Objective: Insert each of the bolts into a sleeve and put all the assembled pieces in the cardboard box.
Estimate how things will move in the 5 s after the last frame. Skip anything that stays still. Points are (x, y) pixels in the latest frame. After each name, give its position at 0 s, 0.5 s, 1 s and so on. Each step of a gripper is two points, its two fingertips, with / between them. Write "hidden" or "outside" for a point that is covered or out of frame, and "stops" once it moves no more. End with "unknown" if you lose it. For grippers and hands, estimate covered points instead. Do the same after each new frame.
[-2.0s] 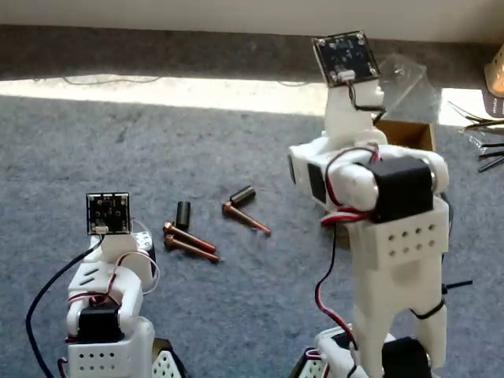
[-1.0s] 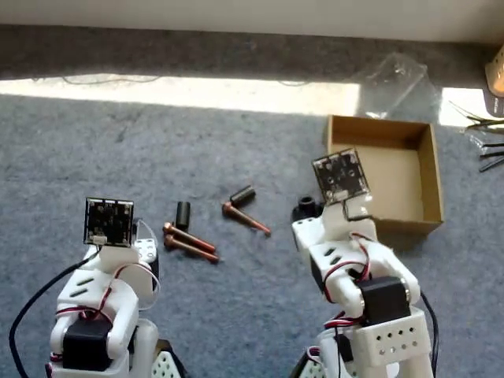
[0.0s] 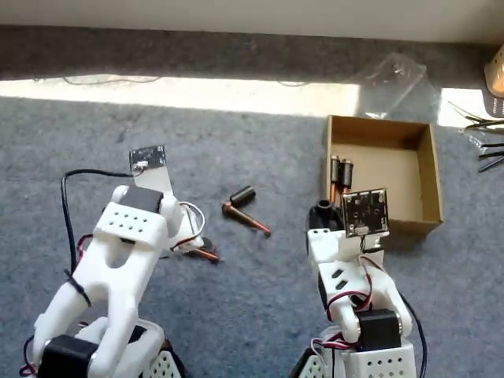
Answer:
black sleeve: hidden (183, 215) (183, 215) (183, 215) (192, 212) stops
left gripper: (180, 236)/(214, 246) (169, 230)/(194, 217) (169, 227)/(193, 210) (169, 224)/(193, 203) (179, 215)/(201, 189) (182, 216)/(204, 190) (181, 228)/(204, 205) (180, 228)/(189, 218) (190, 227)/(197, 220) (189, 226)/(198, 216) (187, 226)/(198, 211)

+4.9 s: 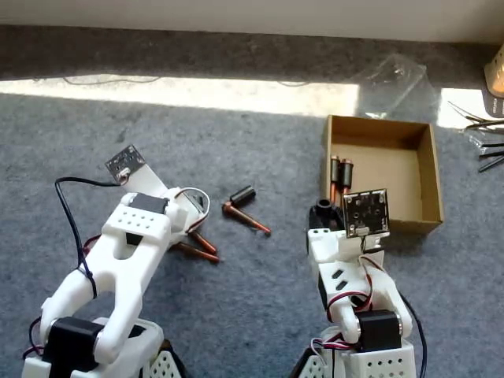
black sleeve: (324, 209) (324, 209) (324, 209) (323, 211) (322, 213) (312, 213) (295, 213) (260, 214) (240, 204) (234, 205) (234, 206)
copper bolt: (194, 235) (194, 235) (194, 235) (193, 230) (191, 225) (182, 213) (172, 192) (164, 143) (162, 146) (187, 140) (206, 142)
left gripper: (189, 226)/(199, 213) (180, 224)/(194, 202) (180, 231)/(197, 210) (182, 226)/(194, 212) (183, 221)/(192, 214) (176, 208)/(186, 204) (168, 187)/(178, 186) (158, 145)/(171, 144) (155, 147)/(170, 146) (178, 137)/(196, 137) (198, 138)/(218, 139)
right gripper: (313, 209)/(334, 209) (313, 209)/(334, 209) (313, 209)/(334, 209) (313, 211)/(333, 210) (312, 213)/(332, 212) (302, 213)/(322, 211) (286, 214)/(305, 210) (250, 214)/(268, 205) (229, 203)/(248, 194) (224, 205)/(242, 195) (224, 207)/(242, 197)

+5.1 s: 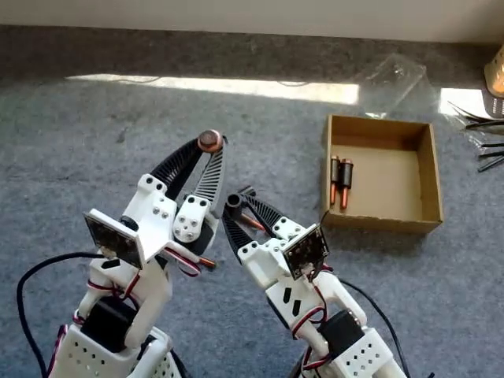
black sleeve: (234, 206) hidden hidden hidden hidden hidden hidden hidden (240, 208) (299, 199) (355, 168)
copper bolt: (209, 143) (231, 164) (231, 168) (231, 174) (234, 184) (232, 189) (233, 195) (233, 200) (239, 201) (300, 189) (356, 158)
left gripper: (202, 139)/(221, 140) (222, 162)/(242, 163) (223, 167)/(241, 168) (223, 172)/(241, 174) (226, 183)/(243, 184) (219, 184)/(237, 186) (193, 167)/(220, 169) (166, 150)/(202, 153) (133, 143)/(158, 144) (124, 161)/(129, 160) (137, 185)/(142, 184)
right gripper: (224, 207)/(243, 197) (224, 209)/(243, 198) (224, 209)/(243, 198) (224, 210)/(243, 199) (224, 210)/(243, 199) (224, 210)/(243, 200) (224, 210)/(243, 200) (224, 210)/(243, 200) (229, 207)/(249, 198) (289, 196)/(310, 192) (344, 166)/(366, 166)

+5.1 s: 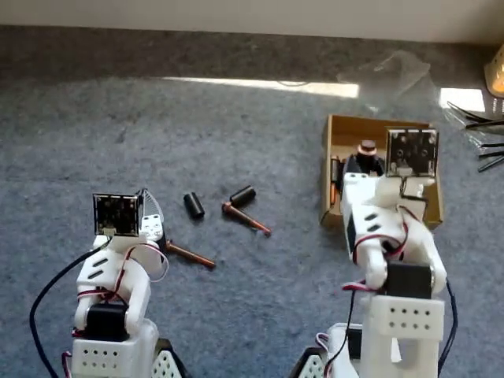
black sleeve: (365, 161) hidden hidden hidden hidden hidden (361, 177) stops
copper bolt: (367, 151) (366, 162) (364, 174) (363, 185) hidden hidden (361, 184) stops
left gripper: (140, 190)/(146, 189) (141, 191)/(146, 190) (142, 192)/(147, 191) (143, 193)/(147, 192) (129, 191)/(134, 190) (116, 189)/(121, 189) (100, 194)/(105, 193) (70, 210)/(76, 209) (58, 216)/(63, 214) stops
right gripper: (354, 158)/(377, 159) (353, 165)/(375, 165) (353, 171)/(373, 171) (352, 177)/(371, 177) (338, 172)/(357, 169) (307, 174)/(327, 168) (227, 200)/(246, 190) (198, 198)/(220, 187) (185, 201)/(206, 190) (182, 205)/(203, 194) (185, 206)/(201, 196)

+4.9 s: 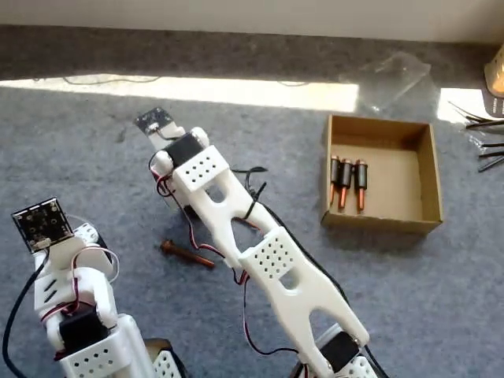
black sleeve: (191, 207) (206, 196) (220, 185) (248, 175) (270, 187) (275, 191) (282, 192) (283, 193) (283, 193) hidden hidden
left gripper: (58, 216)/(63, 214) (61, 216)/(66, 214) (64, 216)/(69, 214) (66, 216)/(72, 214) (66, 216)/(72, 214) (66, 216)/(72, 214) (67, 216)/(73, 215) (68, 217)/(73, 215) (68, 217)/(73, 215) (74, 215)/(79, 213) (83, 212)/(89, 211)
right gripper: (182, 208)/(198, 198) (196, 197)/(213, 188) (211, 185)/(227, 178) (239, 173)/(256, 169) (261, 188)/(279, 184) (266, 194)/(284, 188) (272, 194)/(291, 189) (274, 194)/(292, 190) (274, 196)/(292, 190) (280, 188)/(298, 181) (290, 174)/(308, 167)

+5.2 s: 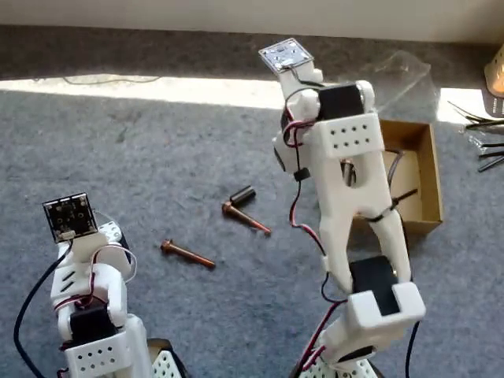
black sleeve: hidden hidden (311, 220) (309, 232) (309, 232) (309, 233) (309, 235) stops
left gripper: (87, 211)/(93, 209) (120, 215)/(125, 214) (136, 232)/(142, 232) (143, 246)/(148, 246) (163, 256)/(176, 258) (169, 260)/(198, 259) (167, 258)/(205, 248) (164, 256)/(199, 247) (162, 256)/(192, 252) (161, 256)/(185, 251) (160, 255)/(179, 249)
right gripper: (295, 169)/(312, 161) (306, 201)/(323, 193) (303, 223)/(321, 215) (300, 234)/(318, 225) (300, 234)/(318, 225) (300, 235)/(318, 226) (300, 237)/(318, 228) stops

